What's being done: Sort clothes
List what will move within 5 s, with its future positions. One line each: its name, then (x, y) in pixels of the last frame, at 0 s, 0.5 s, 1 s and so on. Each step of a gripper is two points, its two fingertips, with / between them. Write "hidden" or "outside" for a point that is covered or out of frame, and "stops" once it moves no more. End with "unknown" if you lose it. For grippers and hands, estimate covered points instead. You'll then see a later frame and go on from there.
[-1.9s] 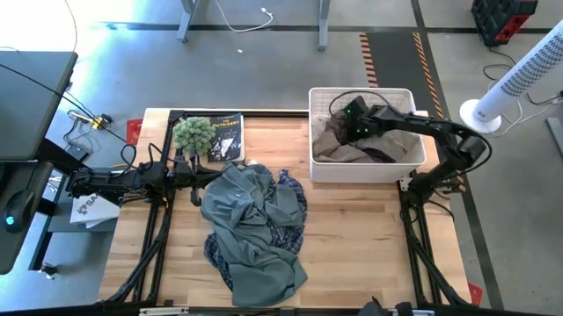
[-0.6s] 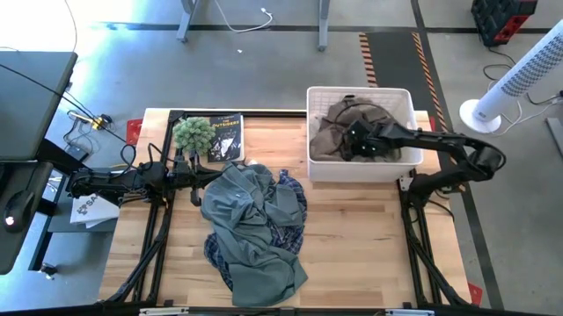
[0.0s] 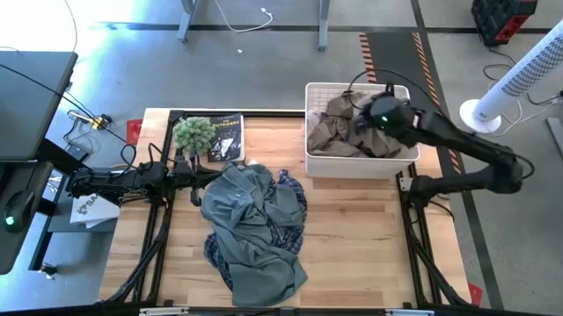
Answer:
grey-green trousers: (253, 233) (253, 233) (253, 233) (253, 233) (253, 233) (253, 233) (256, 229) (263, 221) (295, 171) (348, 129) (353, 145)
blue plaid garment: (257, 231) (257, 231) (257, 231) (257, 231) (257, 231) (257, 231) (259, 227) (266, 220) stops
right gripper: (353, 123)/(357, 134) (335, 148)/(333, 162) (312, 161)/(309, 172) (288, 174)/(286, 185) (262, 186)/(262, 202) (233, 196)/(235, 216) (235, 205)/(237, 212) (241, 201)/(243, 204) (326, 112)/(327, 115) (400, 33)/(401, 37) (353, 87)/(356, 90)

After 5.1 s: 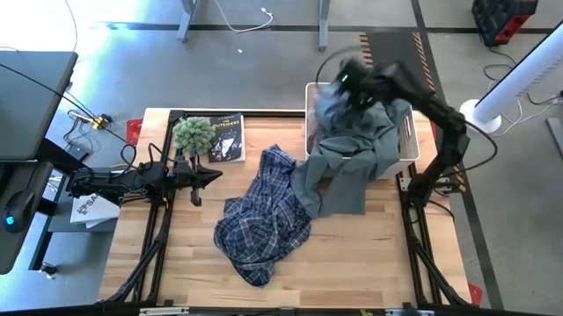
grey-green trousers: (350, 150) (347, 153) (347, 151) (347, 149) (347, 147) (347, 147) (347, 146) (345, 141) (345, 137) (344, 134) (350, 120)
right gripper: (339, 104)/(341, 106) (330, 139)/(333, 141) (325, 132)/(336, 142) (327, 156)/(333, 170) (335, 178)/(334, 193) (352, 186)/(345, 201) (353, 182)/(346, 197) (330, 179)/(326, 192) (319, 175)/(318, 183) (314, 167)/(314, 171) (330, 135)/(330, 139)

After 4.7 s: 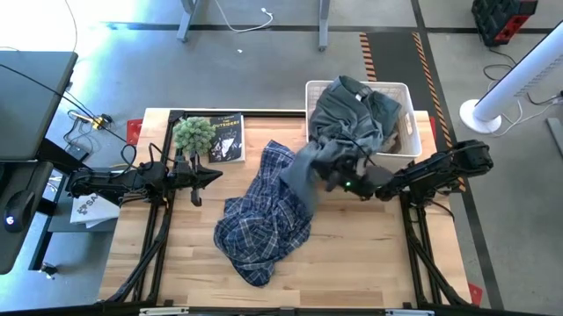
grey-green trousers: (342, 133) (355, 112) (361, 104) (356, 118) (353, 125) (353, 123) (354, 122) (355, 122) (357, 120) (355, 123) (355, 124)
right gripper: (311, 163)/(311, 167) (343, 117)/(343, 120) (356, 98)/(356, 102) (341, 122)/(342, 126) (334, 135)/(336, 139) (336, 129)/(342, 137) (342, 124)/(348, 132) (356, 117)/(359, 120) (363, 105)/(366, 108) (349, 119)/(355, 125) (345, 123)/(350, 128)

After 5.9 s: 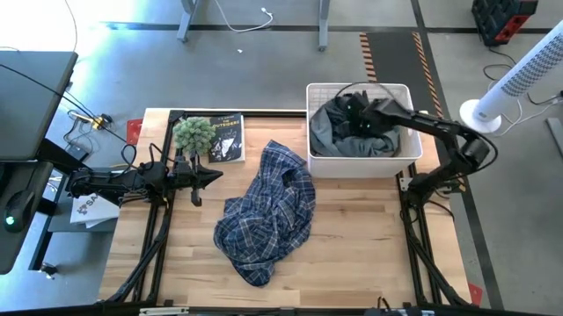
blue plaid garment: (267, 214) (267, 214) (267, 214) (267, 214) (273, 211) (281, 207) (286, 162) (292, 118) (347, 82) (355, 118) (361, 126)
right gripper: (338, 130)/(343, 134) (348, 115)/(355, 123) (287, 178)/(287, 195) (271, 202)/(275, 220) (270, 206)/(274, 218) (274, 205)/(275, 208) (285, 169)/(286, 172) (296, 133)/(296, 136) (354, 100)/(356, 103) (338, 129)/(341, 131) (343, 142)/(347, 146)

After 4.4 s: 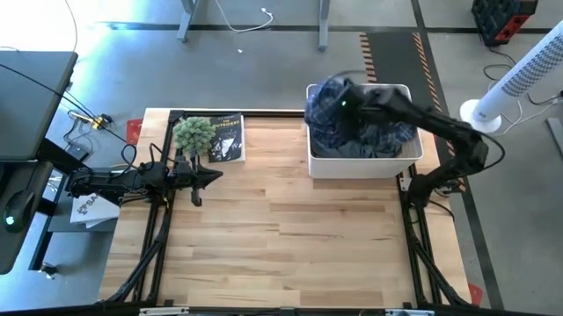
grey-green trousers: (355, 126) (357, 131) (357, 136) (357, 136) (359, 140) stops
blue plaid garment: (354, 117) (361, 126) (362, 127) (362, 127) (360, 136) stops
right gripper: (338, 125)/(340, 127) (340, 145)/(343, 147) (352, 130)/(363, 140) (344, 118)/(354, 127) (333, 133)/(338, 141) (343, 130)/(348, 140) (349, 134)/(354, 145) (349, 150)/(352, 160) (346, 179)/(349, 189) (350, 207)/(355, 216) (371, 195)/(377, 205)

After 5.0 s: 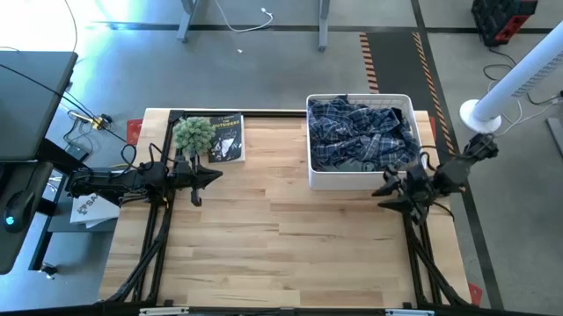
white plastic basket: (365, 141) (365, 141) (363, 134) stops
grey-green trousers: (358, 142) (358, 142) (356, 134) stops
blue plaid garment: (362, 134) (362, 133) (360, 126) stops
right gripper: (371, 195)/(377, 205) (358, 198)/(362, 205) (355, 195)/(355, 197) (355, 197)/(356, 199) (355, 190)/(356, 192) stops

